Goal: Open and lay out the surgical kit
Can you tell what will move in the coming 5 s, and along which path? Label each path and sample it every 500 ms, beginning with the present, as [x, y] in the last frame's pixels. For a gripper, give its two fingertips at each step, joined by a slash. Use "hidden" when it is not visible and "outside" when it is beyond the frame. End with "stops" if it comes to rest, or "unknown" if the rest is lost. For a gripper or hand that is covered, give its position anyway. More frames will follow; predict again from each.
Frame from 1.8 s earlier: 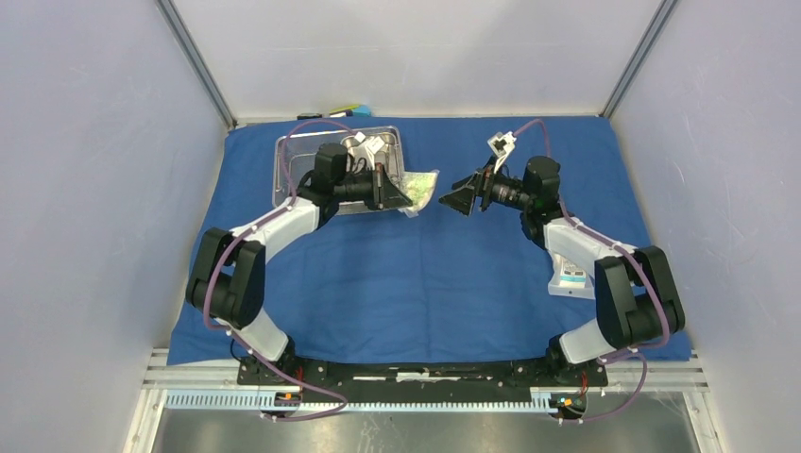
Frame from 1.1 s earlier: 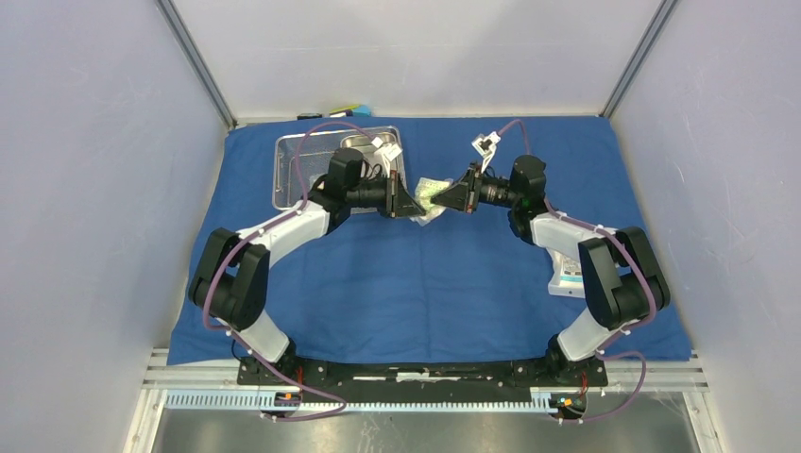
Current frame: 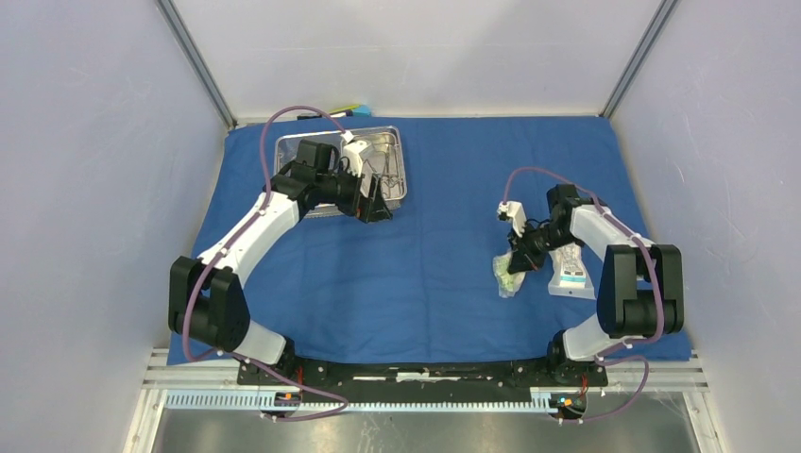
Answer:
clear packet with cream gauze: hidden hidden hidden hidden [324, 190] [325, 191] [329, 191] [331, 189] [333, 187] [352, 181] [417, 231]
robot's left gripper: [370, 205]/[391, 216] [368, 206]/[390, 217] [365, 207]/[387, 219] [344, 195]/[371, 205] [313, 177]/[340, 177] [304, 191]/[331, 186] [309, 196]/[330, 190] [323, 195]/[337, 189] [330, 190]/[330, 190] [338, 172]/[338, 172] [417, 233]/[417, 233]
robot's right gripper: [508, 269]/[508, 269] [516, 274]/[518, 270] [526, 268]/[534, 257] [529, 245]/[542, 227] [507, 228]/[520, 209] [502, 235]/[515, 217] [501, 233]/[515, 216] [500, 240]/[514, 223] [499, 238]/[512, 221] [476, 205]/[490, 184] [494, 178]/[517, 157]

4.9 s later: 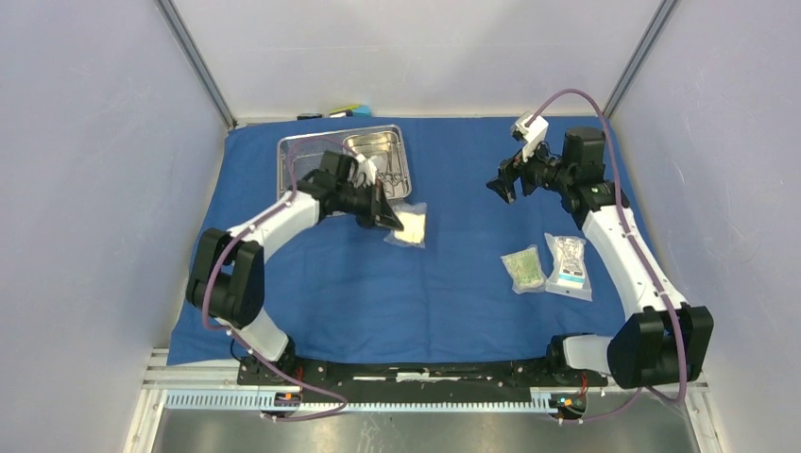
clear packet with cream gauze: [407, 225] [446, 250] [480, 273] stops
robot's left gripper: [402, 227]/[402, 227] [460, 250]/[460, 250] [478, 277]/[478, 277] [479, 278]/[479, 278] [479, 271]/[480, 271] [469, 270]/[493, 264] [450, 251]/[476, 257] [400, 185]/[430, 205] [349, 159]/[379, 168] [371, 164]/[390, 166] [378, 171]/[388, 171]
robot's right gripper: [487, 182]/[509, 161] [510, 178]/[537, 160] [527, 189]/[556, 172] [528, 220]/[555, 204] [529, 227]/[557, 210] [529, 228]/[556, 212] [529, 214]/[557, 196] [502, 195]/[528, 171] [481, 193]/[505, 168] [480, 204]/[501, 180] [480, 209]/[500, 187]

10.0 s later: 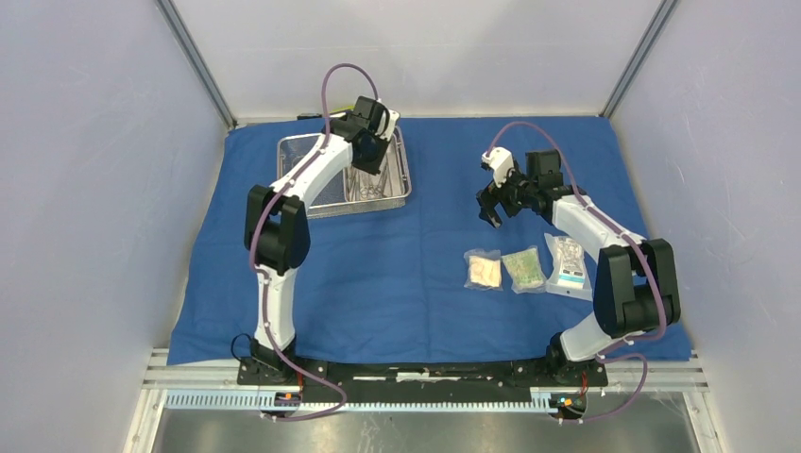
robot's left gripper: [372, 171]/[375, 172] [368, 172]/[380, 177] [377, 171]/[389, 176] [373, 171]/[382, 175] [376, 173]/[383, 175] [372, 176]/[384, 181] [377, 177]/[389, 181] [377, 180]/[389, 184] [383, 177]/[389, 179] [377, 178]/[380, 179] [365, 178]/[366, 179]

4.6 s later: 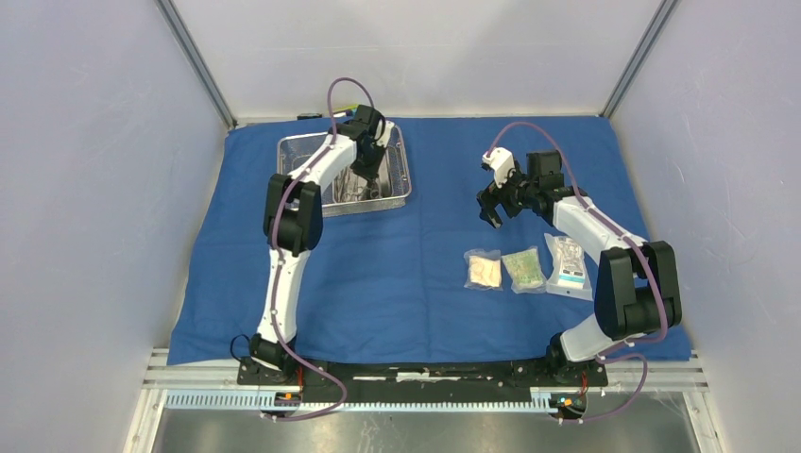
steel ring-handled forceps: [365, 179] [361, 180] [358, 180] [356, 180] [354, 180] [352, 180] [351, 180] stops
robot's left gripper: [371, 180]/[373, 181] [366, 176]/[366, 176] [360, 182]/[374, 186] [355, 193]/[366, 197] [356, 184]/[361, 185] [351, 178]/[356, 179] [349, 177]/[355, 179] [354, 188]/[354, 188] [343, 173]/[358, 177] [345, 176]/[356, 179] [353, 177]/[353, 177]
robot's right gripper: [480, 215]/[501, 192] [480, 217]/[500, 195] [480, 217]/[500, 195] [480, 217]/[500, 195] [480, 217]/[500, 195] [479, 218]/[499, 195] [478, 219]/[498, 197] [465, 215]/[483, 192] stops

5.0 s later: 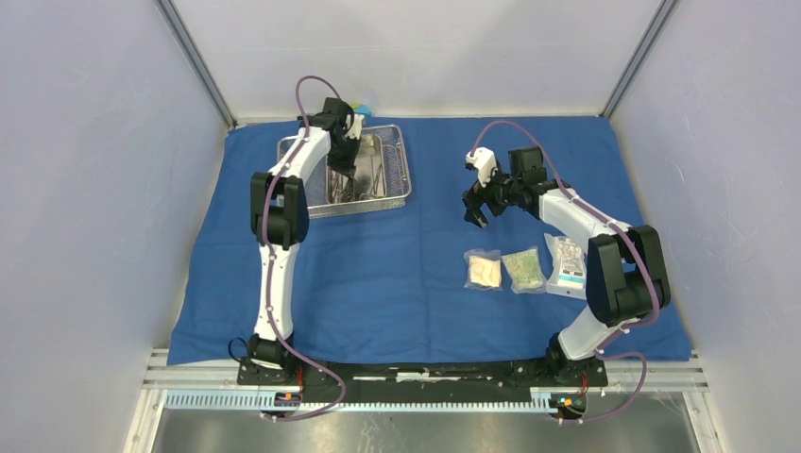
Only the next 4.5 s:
steel ring-handled forceps: [344, 180] [343, 179] [342, 175] [338, 190] [340, 237] [340, 255] [350, 262] [357, 267] stops
robot's left gripper: [353, 177]/[353, 177] [352, 171]/[352, 171] [350, 157]/[350, 157] [348, 174]/[348, 174] [347, 231]/[347, 231] [343, 241]/[343, 241] [354, 249]/[354, 249] [361, 252]/[361, 252] stops

